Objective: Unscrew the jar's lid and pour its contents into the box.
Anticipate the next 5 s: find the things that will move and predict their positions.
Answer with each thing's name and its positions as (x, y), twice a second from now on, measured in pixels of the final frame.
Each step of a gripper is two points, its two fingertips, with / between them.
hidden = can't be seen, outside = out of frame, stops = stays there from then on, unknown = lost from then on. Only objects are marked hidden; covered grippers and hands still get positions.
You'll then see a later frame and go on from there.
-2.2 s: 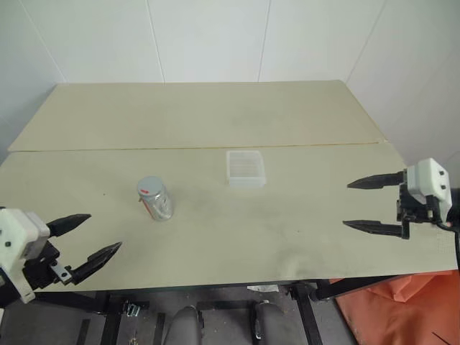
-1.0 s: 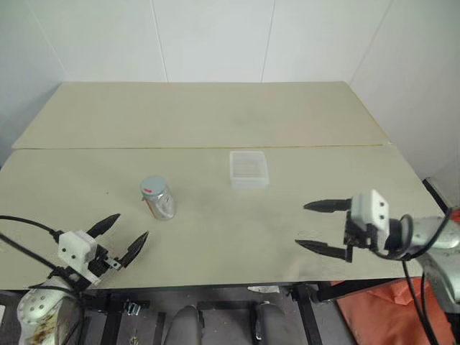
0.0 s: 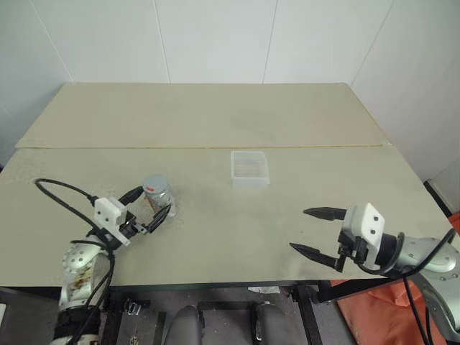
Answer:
silver can-shaped jar: (158, 200) (159, 200) (162, 200) (177, 197) (197, 196) (205, 197) (206, 200) (209, 207) (221, 211) (229, 208) (228, 201)
grey lid with red mark: (152, 186) (153, 186) (157, 185) (173, 183) (194, 183) (203, 185) (204, 188) (207, 194) (219, 199) (228, 196) (227, 188)
left gripper: (144, 186)/(171, 204) (150, 187)/(176, 200) (154, 190)/(177, 198) (170, 189)/(192, 197) (191, 187)/(212, 198) (200, 188)/(220, 200) (201, 191)/(220, 204) (203, 198)/(223, 212) (214, 202)/(237, 218) (223, 198)/(246, 216) (222, 190)/(242, 206)
right gripper: (303, 211)/(289, 243) (303, 212)/(289, 244) (302, 202)/(285, 232) (266, 178)/(245, 206) (220, 168)/(198, 195) (209, 167)/(188, 195) (205, 171)/(187, 196) (201, 180)/(195, 204) (205, 183)/(216, 213) (211, 173)/(229, 209) (229, 159)/(220, 192)

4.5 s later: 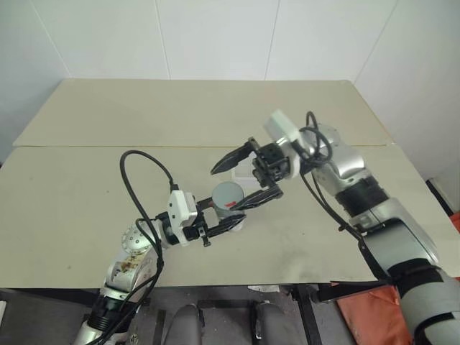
silver can-shaped jar: (229, 208) (228, 201) (227, 196) (228, 195) (229, 195) (229, 197) (229, 203) (231, 209) (236, 215) (236, 212) (237, 209)
grey lid with red mark: (228, 196) (227, 188) (227, 183) (227, 182) (228, 183) (229, 185) (229, 190) (231, 196) (236, 203) (237, 200) (238, 197)
left gripper: (223, 198)/(246, 216) (222, 190)/(242, 206) (222, 184)/(241, 200) (222, 184)/(242, 199) (223, 184)/(243, 200) (223, 187)/(242, 204) (223, 193)/(242, 213) (225, 198)/(246, 218) (229, 204)/(252, 224) (230, 201)/(250, 222) (231, 198)/(249, 220)
right gripper: (211, 173)/(229, 209) (229, 159)/(220, 192) (237, 155)/(212, 185) (231, 161)/(207, 189) (229, 162)/(207, 188) (223, 170)/(210, 195) (215, 179)/(215, 207) (222, 178)/(233, 208) (254, 164)/(266, 202) (240, 168)/(241, 206) (225, 172)/(216, 211)

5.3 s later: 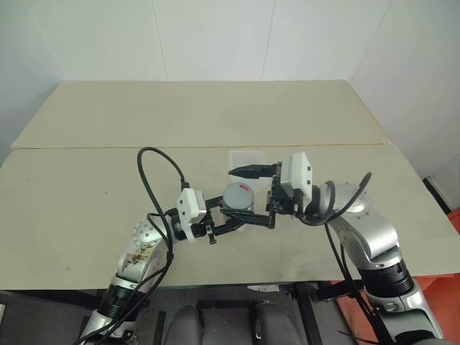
silver can-shaped jar: (237, 208) (234, 209) (234, 211) (234, 211) (234, 211) (234, 211) (233, 211) (233, 212) (230, 211) (223, 208) (216, 203)
grey lid with red mark: (238, 196) (234, 198) (234, 201) (234, 200) (234, 200) (234, 203) (233, 201) (235, 196) (254, 196) (296, 215) (314, 226)
left gripper: (231, 197)/(249, 219) (228, 197)/(248, 217) (228, 200)/(248, 220) (228, 200)/(248, 220) (228, 200)/(247, 220) (227, 201)/(247, 221) (227, 200)/(246, 220) (227, 201)/(246, 221) (224, 202)/(244, 221) (218, 197)/(238, 217) (210, 192)/(230, 210)
right gripper: (228, 172)/(219, 211) (251, 175)/(241, 211) (272, 183)/(263, 218) (249, 180)/(241, 217) (229, 175)/(218, 211) (235, 181)/(227, 219) (234, 183)/(226, 217) (234, 181)/(226, 209) (254, 184)/(243, 208) (298, 204)/(286, 223) (317, 213)/(301, 234)

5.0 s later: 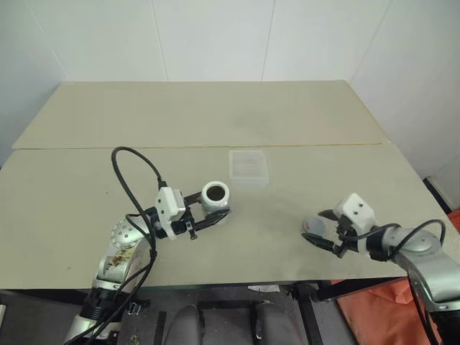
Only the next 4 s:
silver can-shaped jar: (216, 203) (213, 146) (247, 121) (249, 126) (229, 133) (201, 162) (193, 169) stops
grey lid with red mark: (314, 226) (318, 230) (326, 235) (326, 234) (323, 233) (320, 230) (317, 228) stops
left gripper: (210, 192)/(230, 210) (206, 142)/(220, 156) (247, 111)/(259, 114) (247, 116)/(259, 118) (221, 124)/(236, 123) (187, 158)/(211, 160) (177, 167)/(212, 174) (171, 193)/(198, 203) (111, 207)/(132, 241)
right gripper: (317, 213)/(301, 234) (309, 183)/(290, 208) (317, 184)/(296, 208) (327, 188)/(303, 210) (324, 187)/(301, 210) (313, 186)/(292, 209) (309, 188)/(288, 211) (308, 190)/(288, 213) (355, 196)/(346, 229)

